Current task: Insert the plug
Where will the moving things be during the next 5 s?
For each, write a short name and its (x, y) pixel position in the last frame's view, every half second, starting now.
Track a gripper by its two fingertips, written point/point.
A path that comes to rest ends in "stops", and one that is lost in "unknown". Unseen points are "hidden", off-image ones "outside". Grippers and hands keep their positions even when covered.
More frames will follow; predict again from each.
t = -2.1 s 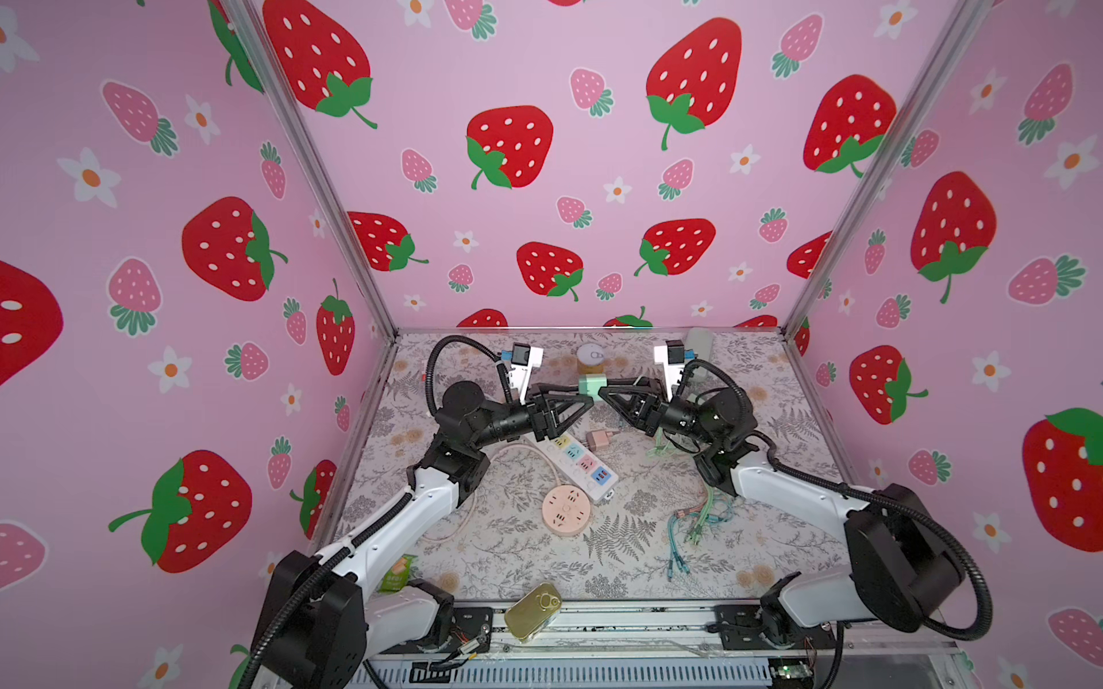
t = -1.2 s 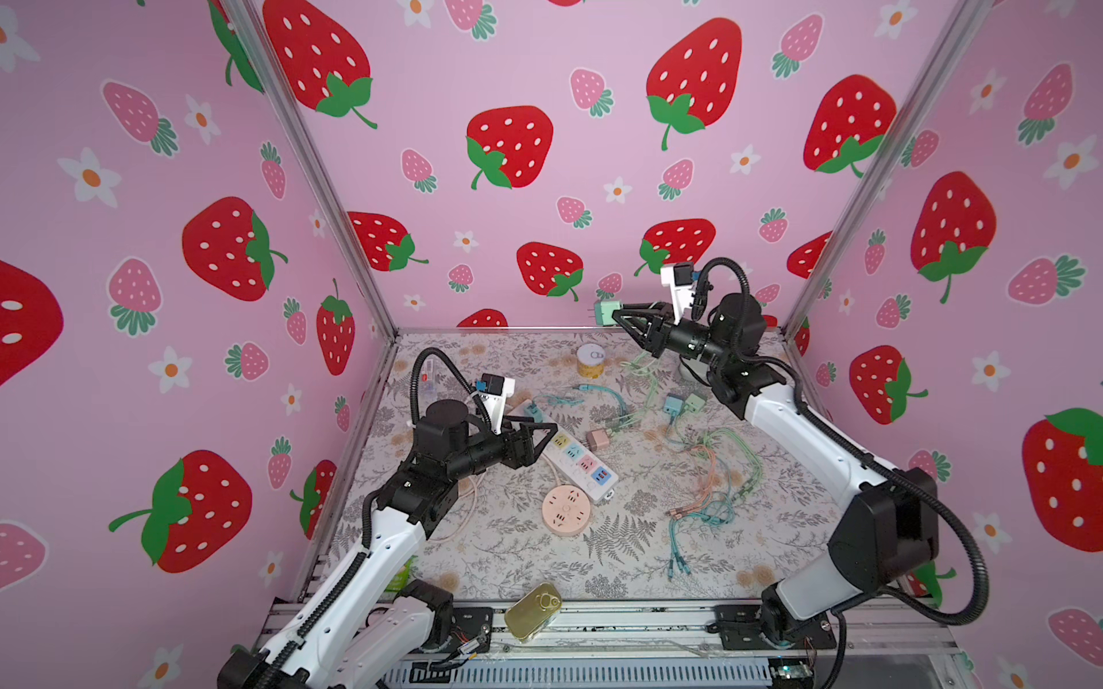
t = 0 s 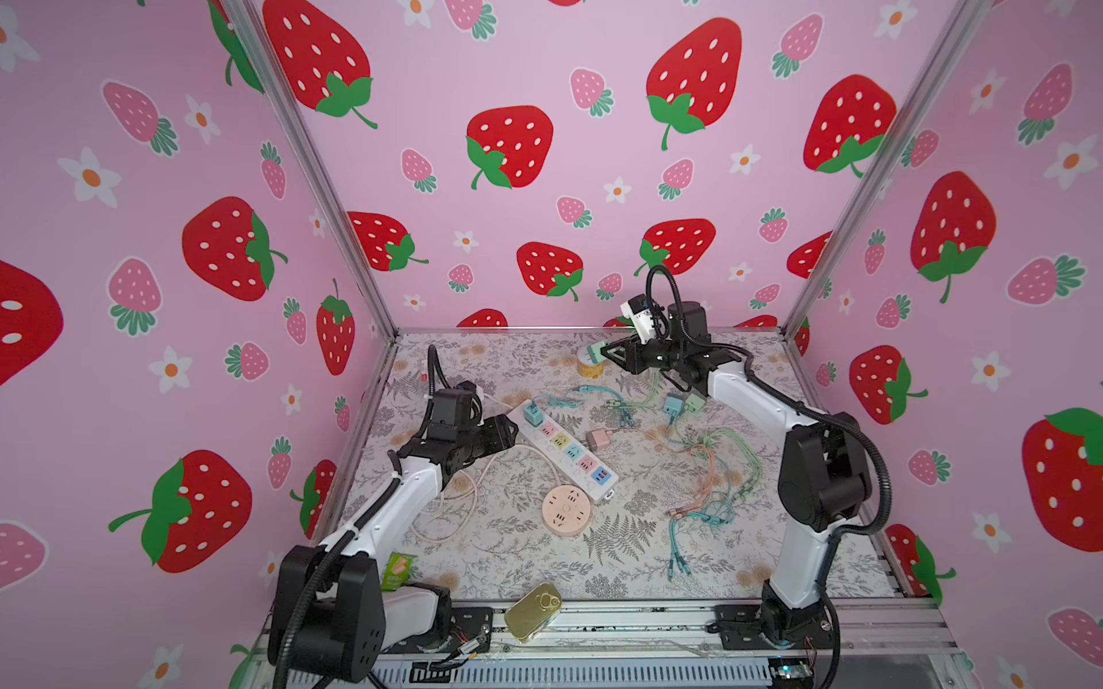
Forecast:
green plug: (598, 351) (586, 389) (582, 403) (577, 413) (570, 424) (563, 434) stops
robot's left gripper: (492, 436)/(516, 428) (494, 417)/(513, 409) (503, 415)/(519, 409) stops
robot's right gripper: (601, 351)/(606, 349) (586, 387)/(593, 384) (585, 403)/(592, 399) (575, 412)/(581, 407) (567, 428)/(574, 424) (560, 433)/(567, 428) stops

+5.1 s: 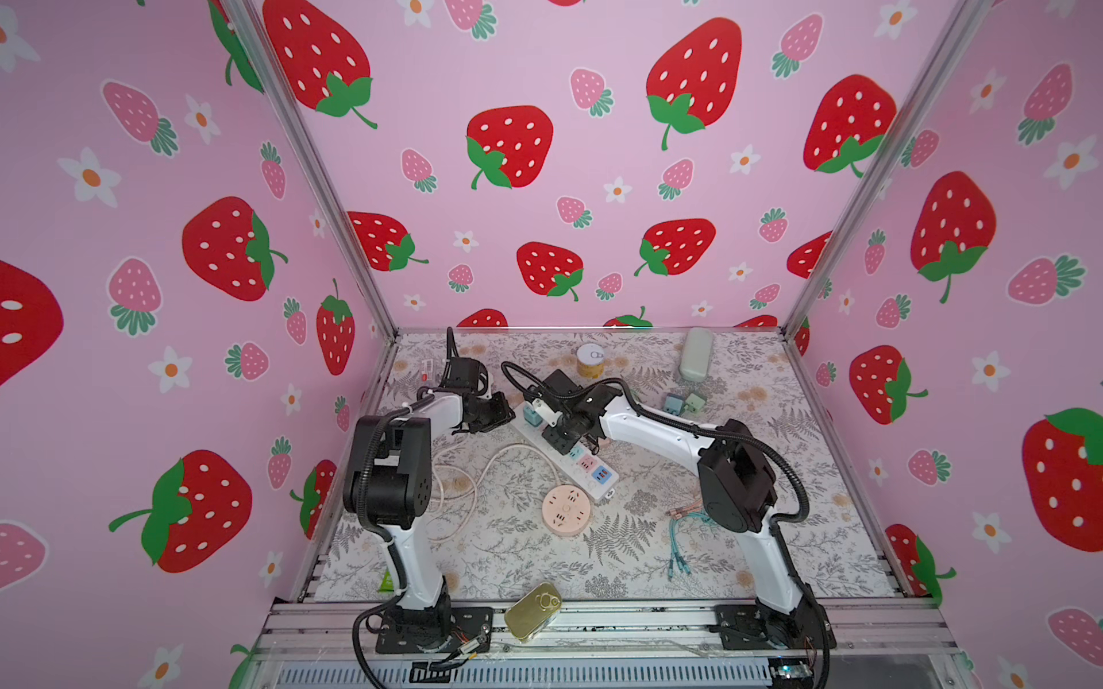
robot's left gripper: (506, 419)/(515, 415) (506, 419)/(515, 415) (506, 419)/(515, 415) (505, 411)/(517, 404) (499, 409)/(514, 401) (493, 429)/(512, 420) (484, 438)/(508, 428) (480, 441)/(505, 431) (478, 441)/(504, 431) (480, 441)/(505, 432) (492, 438)/(515, 429)
robot's right gripper: (555, 438)/(561, 431) (549, 439)/(560, 429) (548, 436)/(562, 422) (566, 453)/(582, 438) (609, 444)/(621, 428) (615, 441)/(623, 422) (603, 443)/(609, 424) (598, 444)/(605, 425) (592, 444)/(598, 425) (590, 442)/(595, 427) (604, 430)/(611, 417)

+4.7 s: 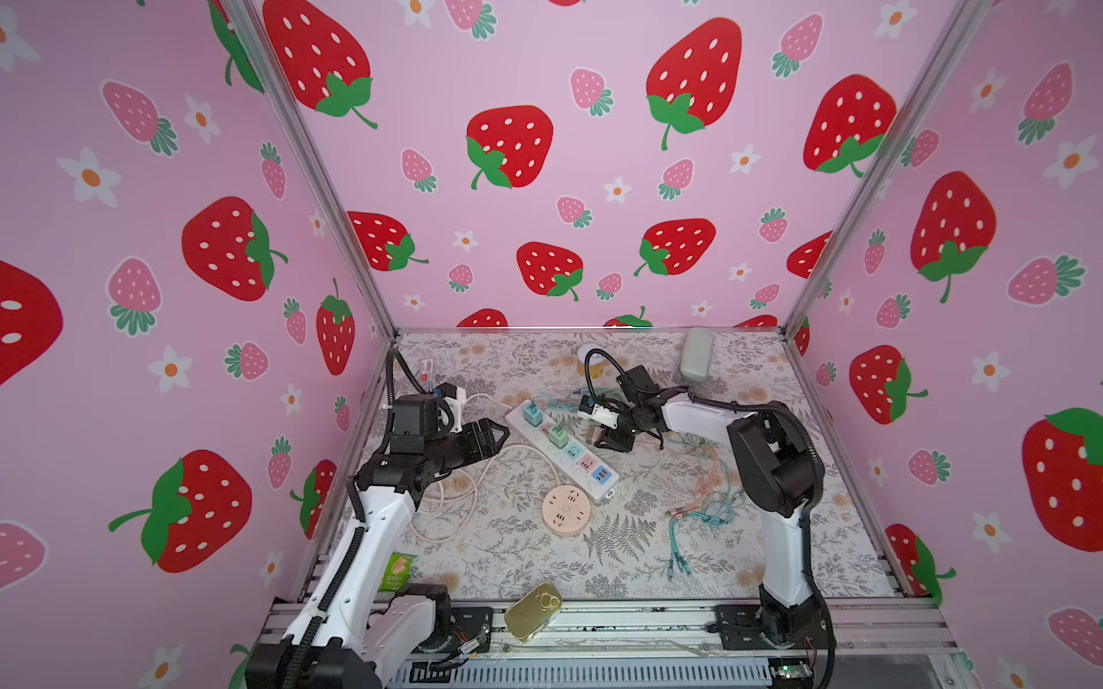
pink plug: (600, 438) (614, 415) (614, 404) (602, 413) (598, 413) (596, 413) (596, 410) (596, 387) (602, 386) (609, 387) (611, 388)
robot's left gripper: (482, 441)/(507, 432) (501, 434)/(522, 427) (539, 421)/(558, 418) (565, 417)/(581, 415) (575, 418)/(587, 415) (581, 417)/(587, 415) (581, 415)/(586, 414) (585, 386)/(590, 387) (593, 383)/(596, 386) (597, 388)/(600, 392) (599, 389)/(602, 394)
robot's right gripper: (596, 445)/(601, 432) (607, 422)/(615, 408) (610, 415)/(618, 399) (595, 426)/(602, 409) (587, 428)/(593, 410) (584, 427)/(590, 409) (593, 433)/(609, 401) (604, 437)/(620, 415) (615, 415)/(619, 403) (613, 401)/(613, 390) (613, 394)/(610, 386)

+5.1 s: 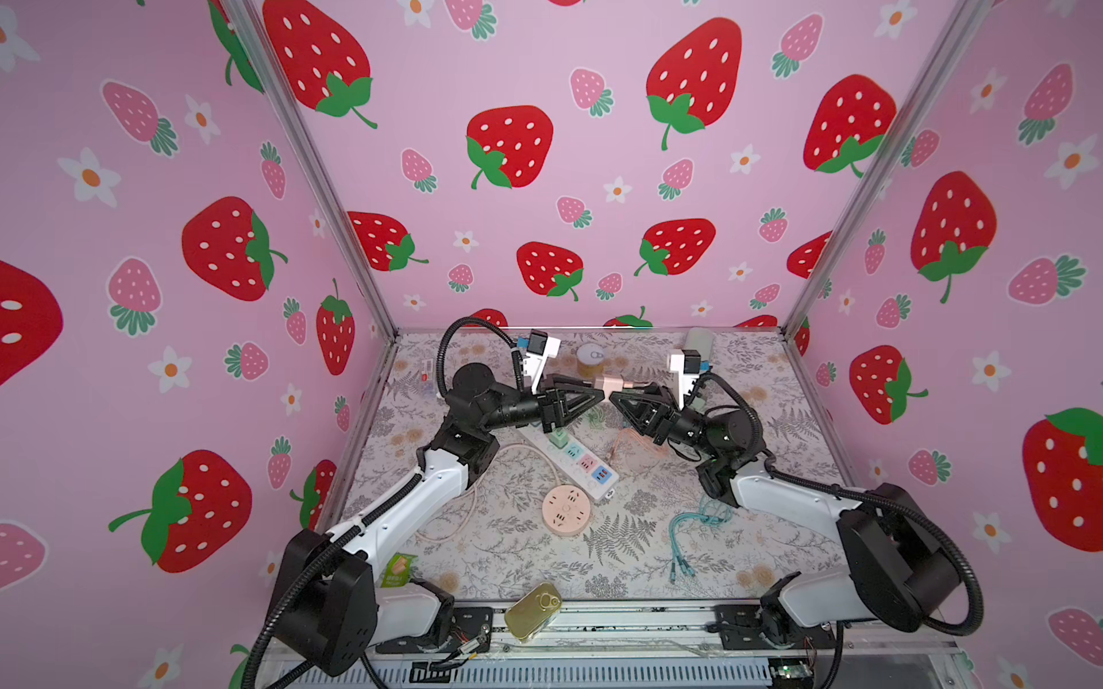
pink plug: (612, 388) (612, 388) (606, 384) (609, 364) (610, 354) (604, 399) (598, 428) (595, 442) (591, 451) stops
robot's left gripper: (600, 389)/(602, 394) (601, 389)/(603, 395) (597, 394)/(603, 405) (578, 407)/(588, 420) (541, 425)/(559, 430) (511, 432)/(532, 428) (498, 424)/(517, 418) stops
robot's right gripper: (612, 394)/(610, 387) (610, 393)/(608, 388) (605, 390)/(605, 386) (609, 364)/(612, 360) (607, 358)/(615, 355) (600, 402)/(607, 399) (596, 435)/(603, 430) (591, 450)/(598, 445) stops

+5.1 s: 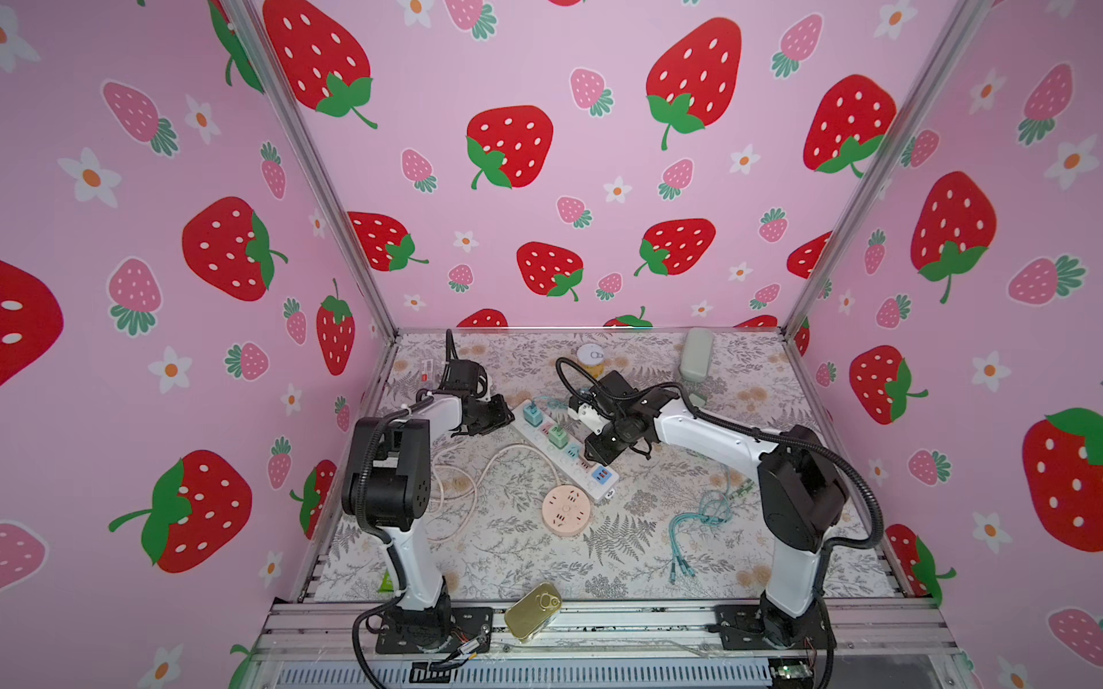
robot's right gripper: (587, 458)/(594, 452) (583, 458)/(590, 452) (581, 458)/(589, 452) (582, 455)/(590, 449) (585, 458)/(592, 452) (585, 461)/(592, 454) (583, 464)/(591, 457) (584, 464)/(591, 457) (583, 465)/(590, 458) (580, 468)/(590, 459) (581, 482)/(598, 466)

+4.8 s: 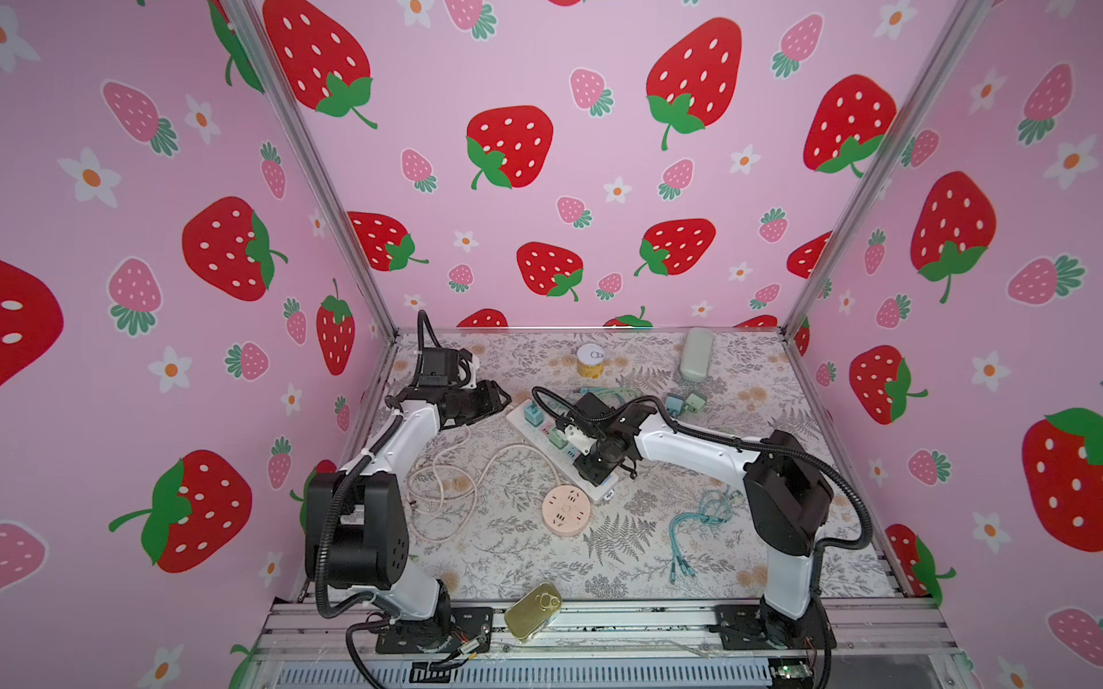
robot's left gripper: (493, 406)/(510, 399) (486, 404)/(506, 396) (485, 398)/(506, 390) (486, 394)/(508, 388) (506, 403)/(529, 403) (513, 411)/(536, 413) stops
robot's right gripper: (581, 477)/(595, 465) (583, 499)/(600, 480) (580, 472)/(597, 452) (634, 411)/(658, 406) (652, 408)/(677, 408) (659, 399)/(682, 403) (667, 403)/(688, 408) (664, 399)/(682, 403) stops

